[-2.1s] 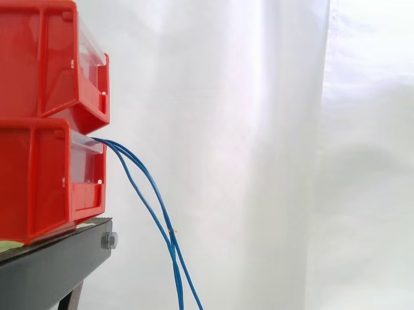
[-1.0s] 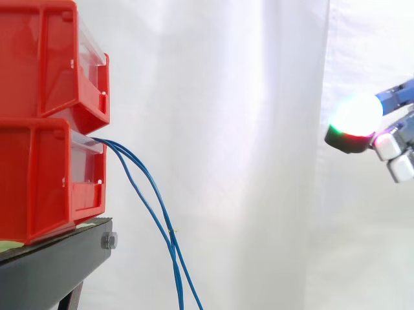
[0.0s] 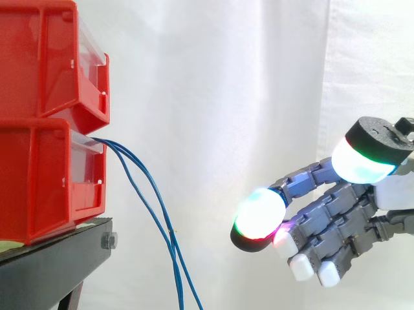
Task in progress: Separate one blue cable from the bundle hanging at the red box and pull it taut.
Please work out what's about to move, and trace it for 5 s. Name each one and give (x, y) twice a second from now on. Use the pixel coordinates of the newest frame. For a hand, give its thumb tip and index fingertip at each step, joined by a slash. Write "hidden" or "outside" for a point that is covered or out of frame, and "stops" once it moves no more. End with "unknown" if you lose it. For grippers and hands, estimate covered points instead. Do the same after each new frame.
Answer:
blue cable with small tie: (162, 205) (162, 205) (162, 205) (162, 205) (162, 205) (163, 205) (164, 205) (167, 205) (180, 205) (194, 201) (209, 196)
blue cable: (163, 207) (163, 207) (163, 207) (163, 207) (163, 207) (164, 207) (165, 207) (168, 207) (182, 208) (198, 205) (212, 199)
blue cable: (151, 211) (151, 211) (151, 211) (151, 211) (151, 211) (151, 211) (152, 211) (154, 211) (167, 210) (187, 205) (205, 196)
five-fingered robot hand: (349, 165)/(255, 218) (330, 175)/(245, 223) (307, 204)/(225, 248) (261, 202)/(175, 247) (236, 213)/(147, 262) (231, 209)/(144, 255) (226, 205)/(141, 249) (222, 202)/(141, 244) (222, 199)/(157, 243) (228, 199)/(175, 236) (238, 197)/(192, 232)

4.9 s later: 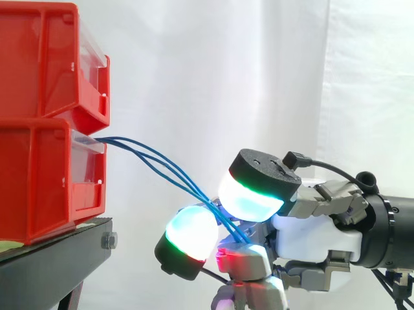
blue cable with small tie: (204, 197) (228, 190) (253, 169) (274, 148) (268, 132) (260, 139) (253, 146) (246, 142) (244, 144) (237, 154) (232, 167)
blue cable: (207, 200) (230, 193) (256, 173) (262, 144) (253, 129) (248, 137) (249, 142) (254, 138) (251, 141) (248, 158) (244, 170)
blue cable: (200, 198) (224, 189) (248, 167) (270, 147) (264, 131) (256, 138) (251, 145) (248, 145) (247, 147) (242, 158) (238, 172)
five-fingered robot hand: (235, 201)/(189, 235) (249, 184)/(205, 220) (255, 151)/(215, 191) (267, 128)/(231, 168) (258, 98)/(225, 148) (251, 112)/(223, 155) (256, 130)/(224, 158) (270, 133)/(223, 149) (256, 129)/(223, 151) (266, 143)/(223, 163) (248, 120)/(211, 180)

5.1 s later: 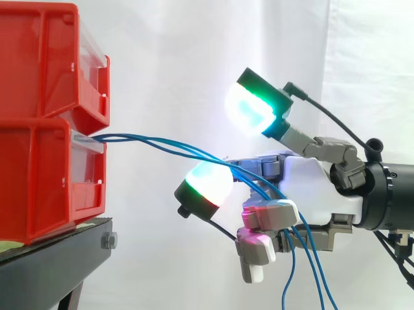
blue cable with small tie: (232, 169) (228, 178) (228, 184) (235, 174) (229, 176) (228, 175) (227, 174) (232, 180) (233, 179) (235, 167) (249, 154)
blue cable: (244, 171) (232, 179) (230, 185) (238, 177) (232, 180) (230, 179) (226, 180) (227, 187) (228, 185) (230, 171) (247, 162)
blue cable: (237, 174) (142, 212) (156, 212) (136, 213) (138, 213) (141, 213) (139, 213) stops
five-fingered robot hand: (241, 112)/(208, 183) (281, 176)/(210, 188) (240, 118)/(206, 194) (243, 123)/(202, 203) (245, 125)/(202, 203) (249, 134)/(210, 197) (253, 151)/(215, 201) (260, 169)/(221, 216) (253, 172)/(217, 223) (245, 162)/(212, 209) (258, 151)/(227, 187)

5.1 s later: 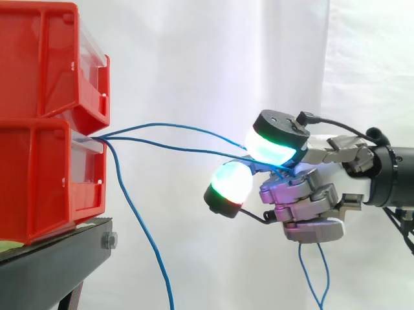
blue cable with small tie: (252, 151) (252, 154) (252, 156) (253, 154) (255, 152) (249, 155) (243, 159) (243, 160) (245, 161) (249, 160) (261, 165)
blue cable: (251, 160) (251, 159) (252, 158) (251, 158) (253, 160) (249, 157) (245, 155) (246, 160) (223, 175) (173, 200) (171, 202)
five-fingered robot hand: (261, 149)/(231, 182) (272, 158)/(236, 180) (283, 168)/(242, 178) (284, 162)/(241, 178) (269, 152)/(241, 178) (267, 153)/(237, 175) (266, 154)/(234, 172) (262, 136)/(231, 171) (268, 141)/(231, 170) (283, 161)/(234, 171) (272, 120)/(228, 173)

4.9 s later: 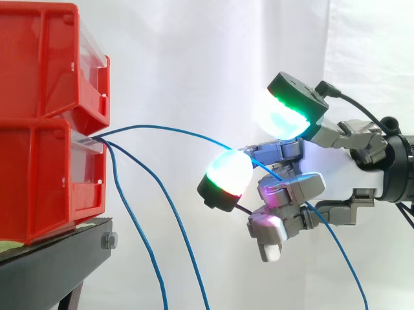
blue cable with small tie: (262, 166) (259, 161) (246, 169) (247, 172) (247, 171) (247, 153) (246, 154) (248, 167) (253, 171) (259, 167) (265, 160)
blue cable: (171, 202) (170, 203) (170, 203) (170, 203) (170, 203) (170, 203) (169, 203) (166, 204) (162, 207) stops
five-fingered robot hand: (273, 119)/(229, 172) (267, 120)/(226, 176) (276, 138)/(234, 192) (275, 146)/(236, 201) (270, 153)/(235, 215) (255, 135)/(227, 189) (247, 141)/(224, 174) (254, 155)/(232, 181) (263, 160)/(240, 184) (272, 160)/(248, 187) (279, 158)/(256, 190)

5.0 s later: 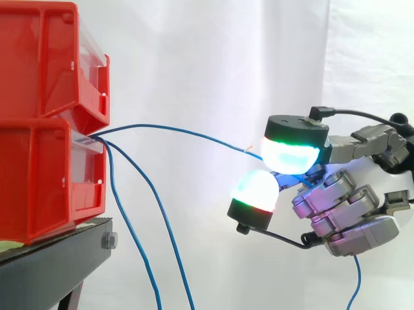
blue cable with small tie: (265, 160) (264, 166) (254, 176) (257, 171) (260, 168) (261, 165) (263, 161) (263, 158) (267, 156) (285, 165) (283, 164)
five-fingered robot hand: (279, 158)/(256, 190) (278, 136)/(246, 194) (278, 135)/(241, 194) (274, 140)/(243, 188) (275, 153)/(249, 186) (276, 156)/(252, 184) (277, 152)/(253, 180) (278, 150)/(254, 177) (277, 146)/(253, 171) stops

